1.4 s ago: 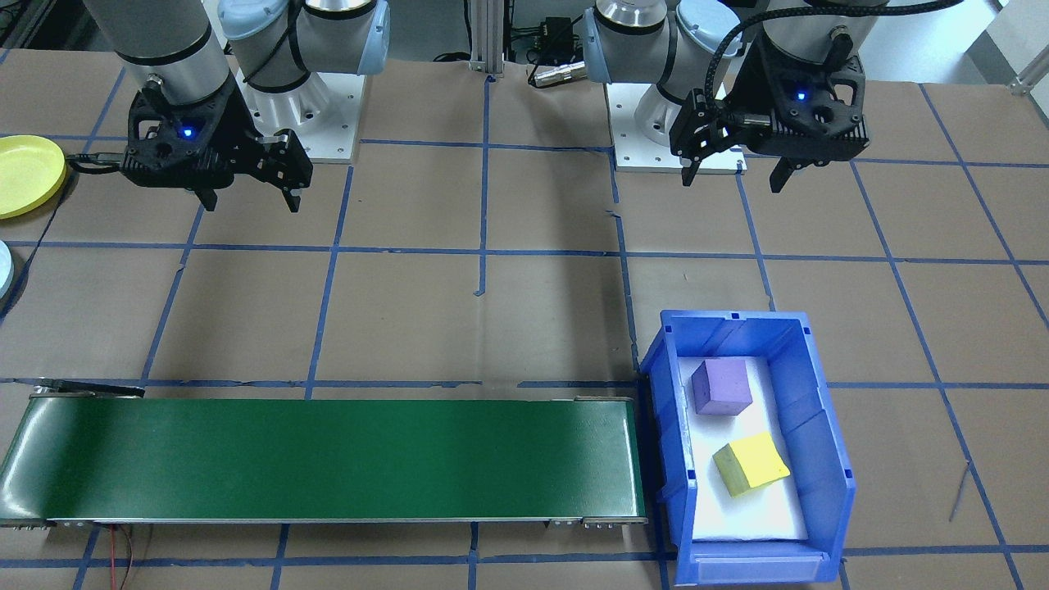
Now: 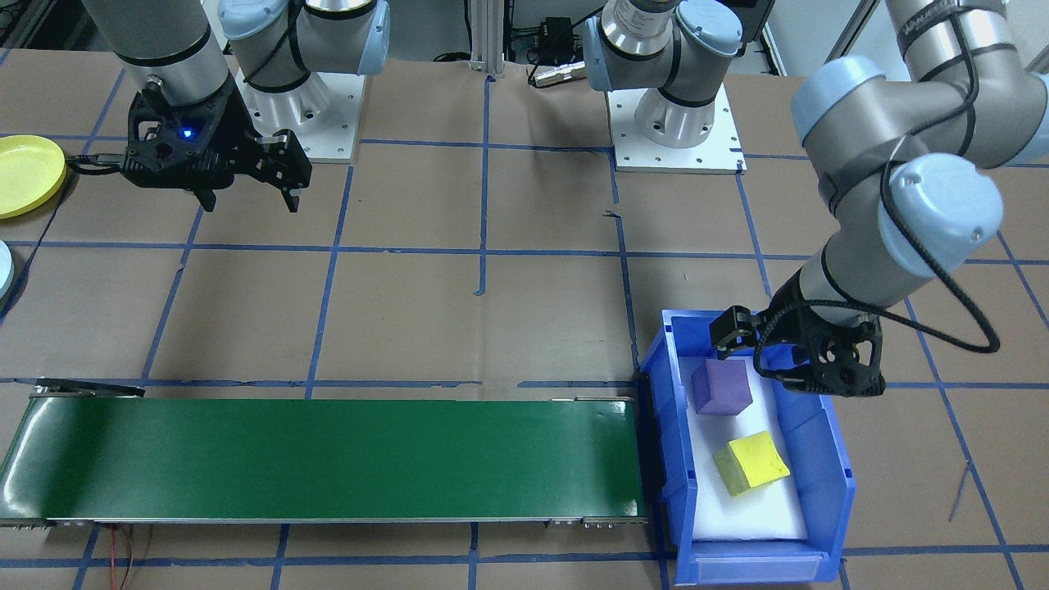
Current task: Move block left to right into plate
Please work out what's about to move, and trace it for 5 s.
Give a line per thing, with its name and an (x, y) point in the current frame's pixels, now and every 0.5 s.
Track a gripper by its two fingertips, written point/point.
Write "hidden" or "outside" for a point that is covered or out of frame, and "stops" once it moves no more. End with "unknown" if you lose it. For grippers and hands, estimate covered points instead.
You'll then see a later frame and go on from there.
purple block: (721, 385) (721, 385) (721, 385) (713, 389) (652, 413) (592, 437) (566, 442) (546, 444) (522, 444) (496, 444) (469, 444)
left gripper: (210, 210)/(295, 211) (210, 210)/(295, 211) (210, 210)/(295, 211) (210, 210)/(295, 211) (211, 211)/(296, 211) (211, 211)/(297, 211) (232, 254)/(314, 252) (255, 303)/(335, 299) (285, 353)/(361, 349) (319, 402)/(389, 401) (344, 439)/(411, 438)
right gripper: (718, 354)/(783, 377) (717, 365)/(775, 383) (716, 377)/(767, 388) (705, 390)/(751, 397) (636, 413)/(687, 420) (567, 436)/(622, 444) (597, 438)/(656, 449) (642, 437)/(706, 450) (676, 444)/(742, 457) (699, 458)/(766, 469) (718, 469)/(783, 476)

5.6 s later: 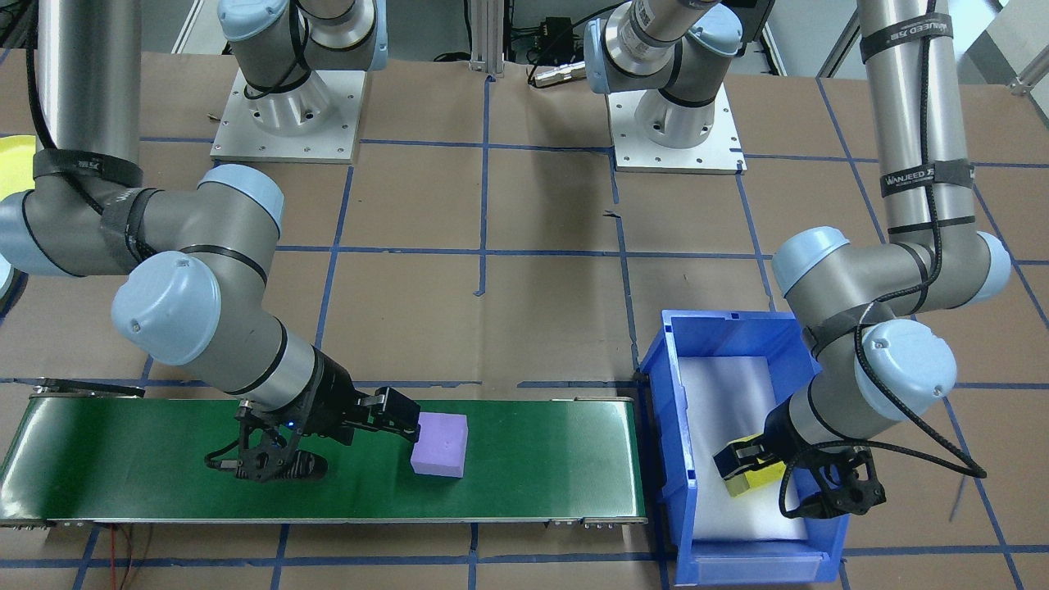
purple block: (439, 444) (413, 446) (387, 447) (339, 449) (305, 451) hidden hidden hidden hidden hidden hidden
yellow block: (751, 464) (752, 448) (752, 433) (689, 409) (637, 402) (610, 436) (587, 449) (568, 447) (547, 446) (521, 446) (495, 446)
left gripper: (349, 442)/(416, 438) (352, 443)/(416, 438) (356, 444)/(416, 439) (308, 451)/(370, 441) (274, 456)/(338, 442) outside outside outside outside (0, 329)/(54, 329) (59, 360)/(118, 360)
right gripper: (723, 472)/(782, 470) (728, 452)/(785, 454) (733, 433)/(788, 438) (666, 404)/(722, 410) (610, 394)/(668, 401) (582, 431)/(641, 438) (578, 411)/(644, 418) (591, 348)/(670, 355) (613, 286)/(701, 292) (660, 227)/(747, 230) (682, 200)/(769, 202)

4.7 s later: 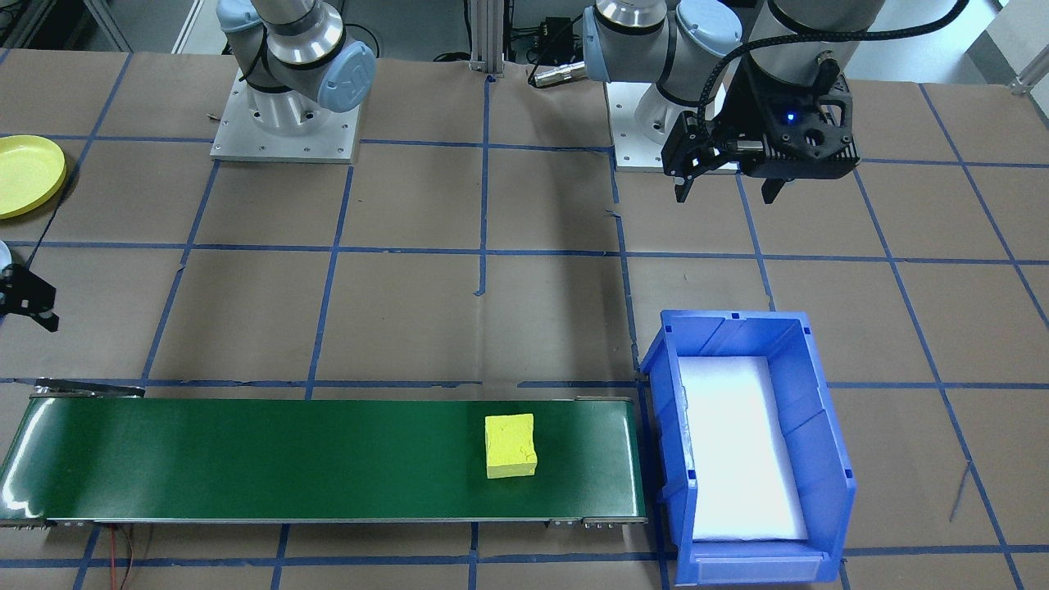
yellow block: (510, 446) (483, 446) (457, 446) (430, 446) (402, 446) (375, 446) (348, 447) (320, 447) (228, 419) (126, 386) (23, 352)
left gripper: (0, 329)/(54, 329) (102, 383)/(166, 383) (205, 438)/(279, 436) (235, 448)/(307, 446) (249, 444)/(319, 444) (260, 439)/(327, 441) (269, 439)/(333, 439) (277, 439)/(338, 438) (195, 412)/(251, 410) (98, 380)/(149, 377) (0, 347)/(46, 344)

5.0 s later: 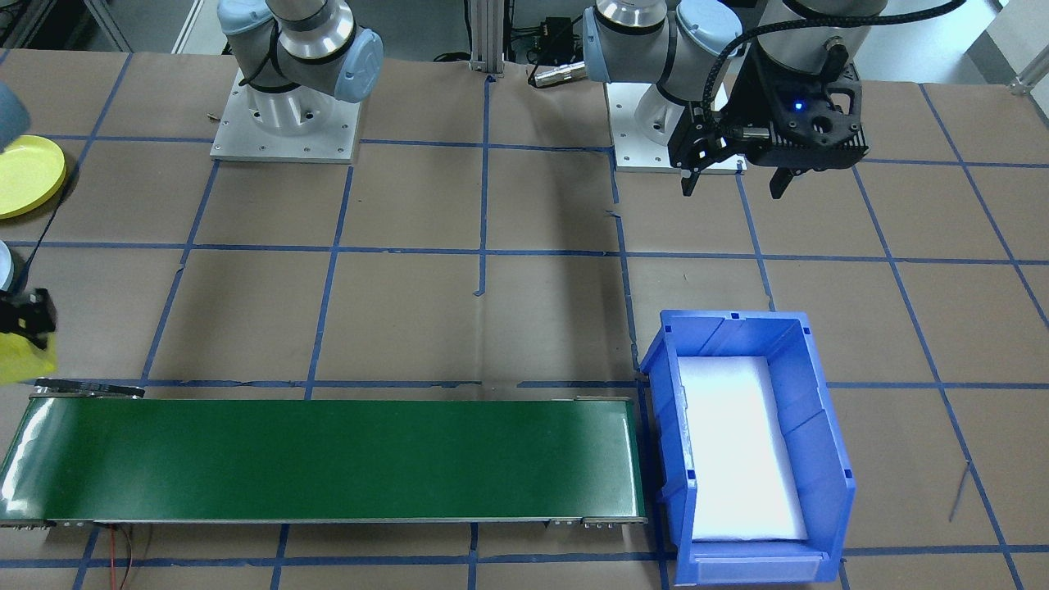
yellow block: (23, 352) hidden hidden (0, 159) (2, 160) (3, 161) hidden hidden (3, 161) stops
left gripper: (0, 347)/(46, 344) outside outside outside outside (27, 232)/(70, 232) (89, 229)/(174, 229) (182, 221)/(267, 223) (246, 217)/(331, 220) (234, 224)/(320, 229) (222, 230)/(309, 238)

